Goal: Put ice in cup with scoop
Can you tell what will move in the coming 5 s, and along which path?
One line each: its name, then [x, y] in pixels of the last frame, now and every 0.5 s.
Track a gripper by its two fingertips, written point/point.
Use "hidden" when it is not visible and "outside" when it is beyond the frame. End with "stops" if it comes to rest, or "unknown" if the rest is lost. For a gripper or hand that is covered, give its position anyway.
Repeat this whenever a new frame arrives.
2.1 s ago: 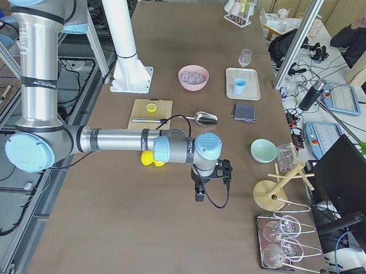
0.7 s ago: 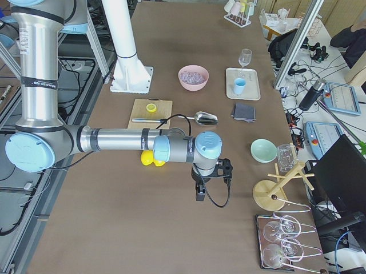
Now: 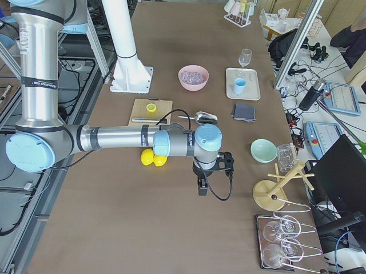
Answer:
left gripper: [202, 195]/[202, 184] [204, 186]/[204, 177] [201, 163]/[202, 154] [197, 133]/[198, 125] [193, 127]/[194, 119] [188, 126]/[189, 118] [183, 125]/[184, 117] [182, 124]/[183, 117] [182, 123]/[183, 117] [182, 121]/[182, 117] [181, 120]/[182, 117]
right gripper: outside outside outside [199, 14]/[207, 11] [195, 23]/[204, 20] [190, 33]/[201, 32] [185, 43]/[198, 43] [183, 51]/[196, 50] [181, 55]/[195, 55] [181, 59]/[194, 58] [180, 62]/[194, 61]

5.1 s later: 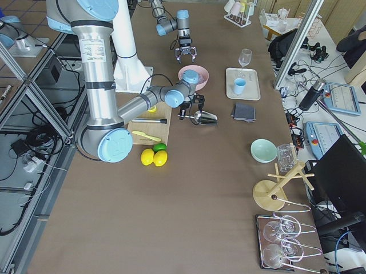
metal scoop: [201, 118] [208, 110] [207, 105] [202, 97] [195, 87] [188, 77] stops
left gripper: [181, 119]/[182, 117] [188, 116]/[188, 114] [190, 114]/[189, 112] [187, 104]/[186, 103] [183, 91]/[182, 89] [180, 77]/[178, 75] [179, 72]/[177, 71] [178, 69]/[176, 68] stops
right gripper: [180, 63]/[193, 62] [179, 67]/[192, 66] [180, 69]/[193, 68] [182, 70]/[193, 69] [184, 70]/[192, 69] [185, 70]/[191, 68] stops

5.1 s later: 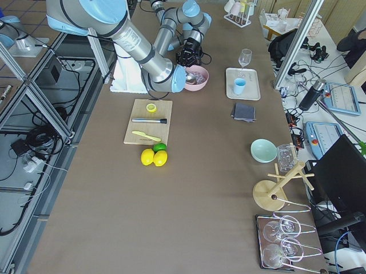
left gripper: [181, 68]/[179, 67] [180, 69]/[178, 67] [181, 75]/[179, 73] [182, 81]/[180, 79] [182, 86]/[180, 85] [183, 90]/[181, 89] [184, 92]/[181, 90] [184, 92]/[182, 91] [185, 92]/[182, 91] [184, 91]/[181, 89] [183, 90]/[180, 88]

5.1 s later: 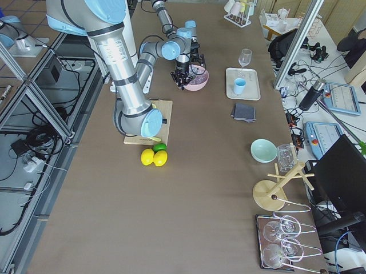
metal scoop: [192, 79] [194, 74] [200, 73] [207, 75] [215, 76] [219, 73] [224, 71] stops
clear ice cubes: [196, 77] [198, 71] [204, 71] [212, 73] [220, 75] [225, 74] [229, 74] stops
left gripper: [182, 90]/[180, 88] [184, 87]/[182, 85] [188, 85]/[186, 83] [192, 84]/[191, 82] [196, 83]/[196, 81] [200, 76]/[200, 74] [205, 69]/[204, 67] [206, 67]/[206, 65] [206, 65]/[206, 63] stops
right gripper: [190, 69]/[193, 68] [188, 68]/[197, 66] [190, 60]/[200, 57] [194, 48]/[204, 45] [197, 37]/[207, 33] [200, 27]/[209, 23] [203, 18]/[211, 13] outside outside outside outside

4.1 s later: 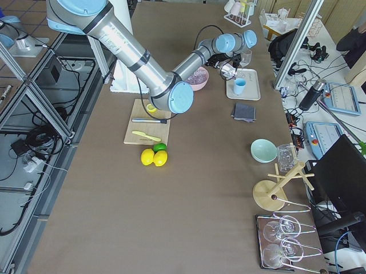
metal scoop: [225, 70] [225, 69] [225, 69] [226, 69] [226, 69] [224, 72] [218, 80] [213, 88] [208, 97] [203, 107] [199, 114]
clear ice cubes: [230, 74] [230, 74] [230, 74] [233, 77] [237, 80] [240, 83] hidden hidden hidden hidden hidden
left gripper: [206, 65]/[206, 63] [207, 64]/[207, 62] [208, 63]/[208, 61] [208, 63]/[208, 61] [208, 64]/[208, 61] [206, 67]/[206, 65] [198, 78]/[198, 76] [191, 89]/[191, 87] [187, 99]/[187, 97] [182, 109]/[182, 107] [178, 117]/[179, 114]

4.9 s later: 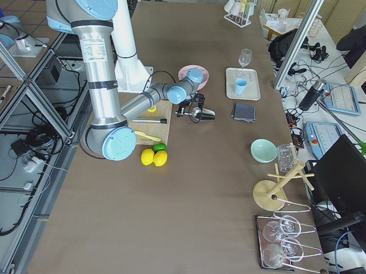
left gripper: [178, 116]/[179, 114] [179, 118]/[179, 114] [179, 120]/[180, 115] [179, 122]/[180, 115] [179, 122]/[181, 114] [184, 131]/[185, 123] [190, 142]/[191, 134] [194, 156]/[195, 148] [191, 181]/[192, 172] [188, 199]/[189, 188] [187, 198]/[188, 188]

